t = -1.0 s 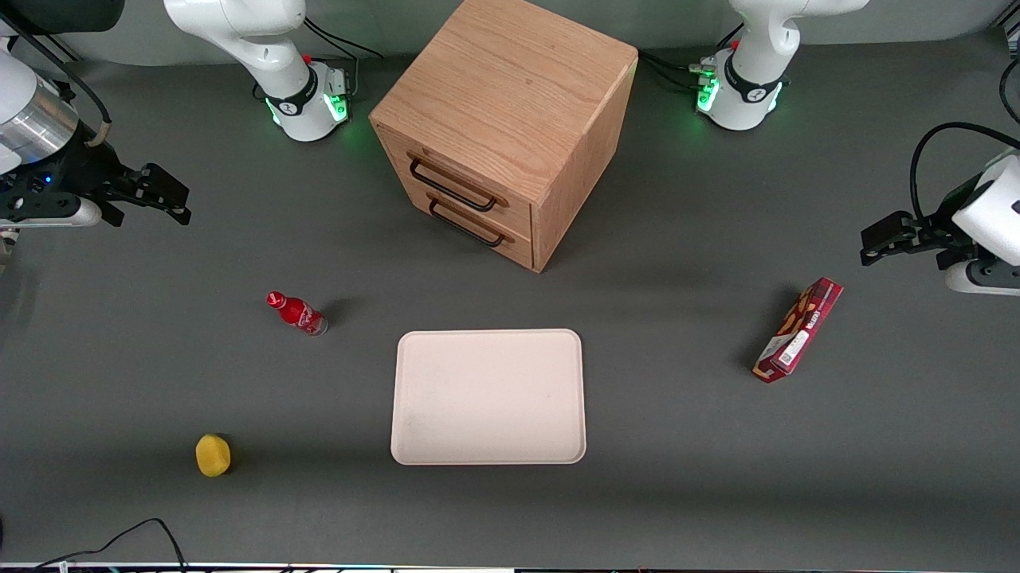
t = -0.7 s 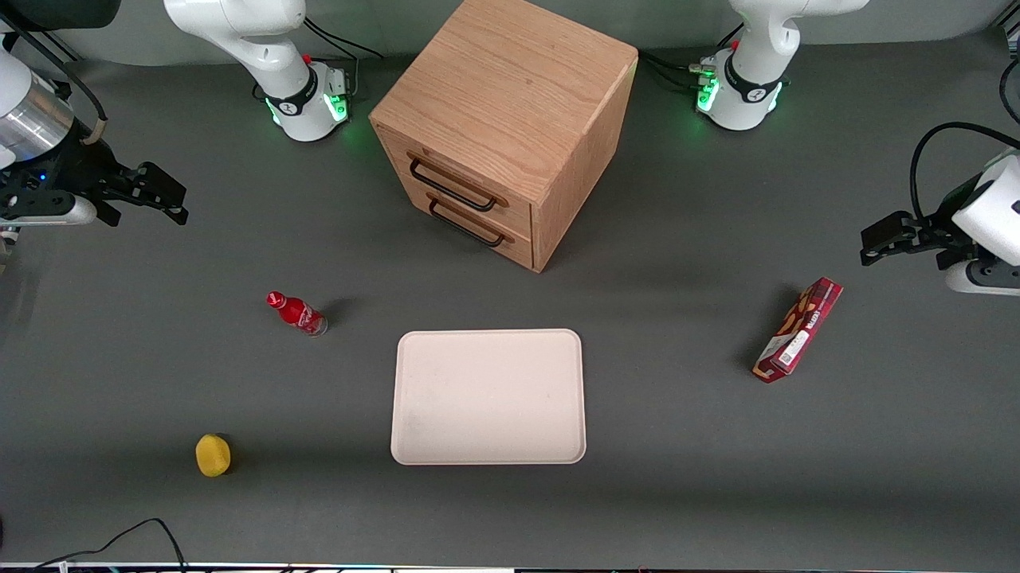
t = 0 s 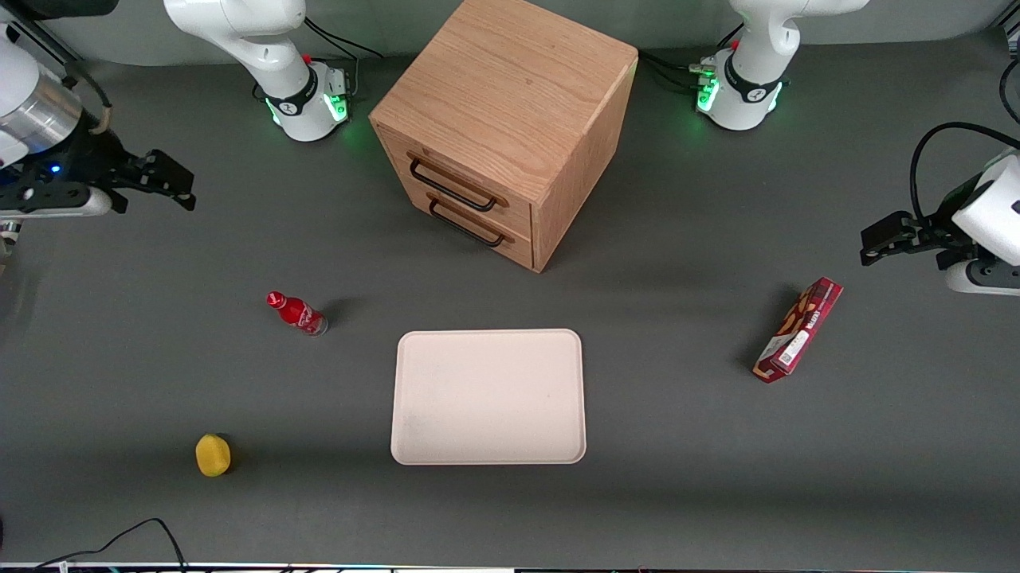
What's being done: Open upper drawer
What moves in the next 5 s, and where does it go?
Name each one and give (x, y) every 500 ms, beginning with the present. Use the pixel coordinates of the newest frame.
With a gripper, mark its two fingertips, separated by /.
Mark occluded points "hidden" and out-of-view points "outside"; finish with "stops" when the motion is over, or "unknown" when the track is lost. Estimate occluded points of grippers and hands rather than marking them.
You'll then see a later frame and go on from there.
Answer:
upper wooden drawer: (494, 135) (494, 135) (494, 135) (494, 135) (494, 135) (494, 135) (494, 136) (491, 139) (484, 148) (476, 160) (466, 174)
gripper: (130, 209)/(193, 206) (250, 182)/(308, 161) (349, 193)/(388, 147) (393, 217)/(420, 171) (418, 228)/(444, 186) (433, 225)/(458, 185) (435, 228)/(460, 189) (433, 231)/(458, 192) (426, 246)/(452, 207) (417, 261)/(444, 223) (405, 279)/(433, 241)

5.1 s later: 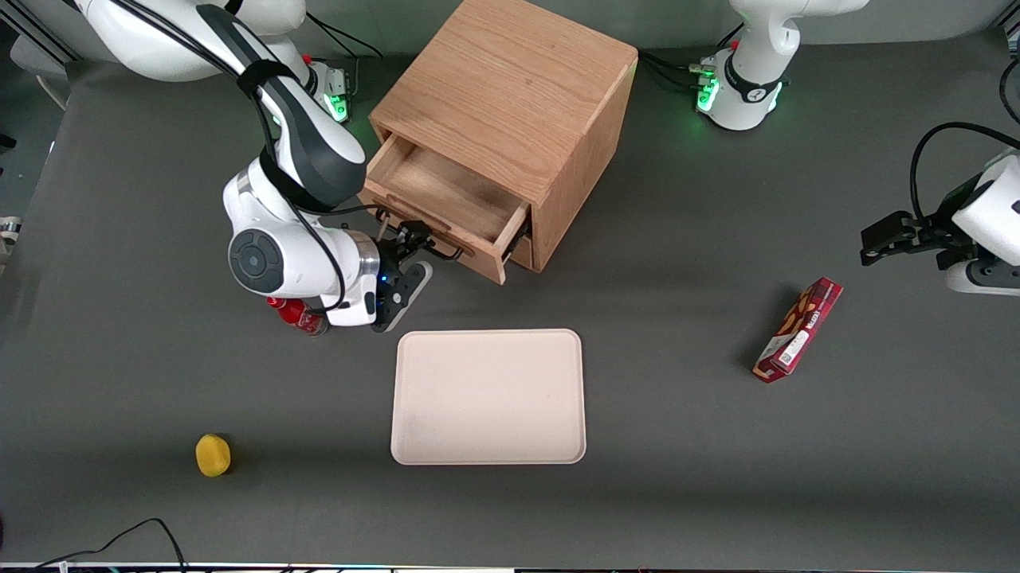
upper wooden drawer: (464, 177) (455, 187) (447, 198) (438, 210) (431, 223) (422, 234) stops
gripper: (403, 282)/(431, 244) (390, 293)/(419, 255) (382, 305)/(411, 266) (368, 319)/(395, 279) (356, 333)/(383, 292) (344, 346)/(370, 304) (340, 347)/(365, 304) (316, 335)/(342, 288) (240, 256)/(294, 217) (159, 216)/(224, 200) (139, 209)/(199, 206)

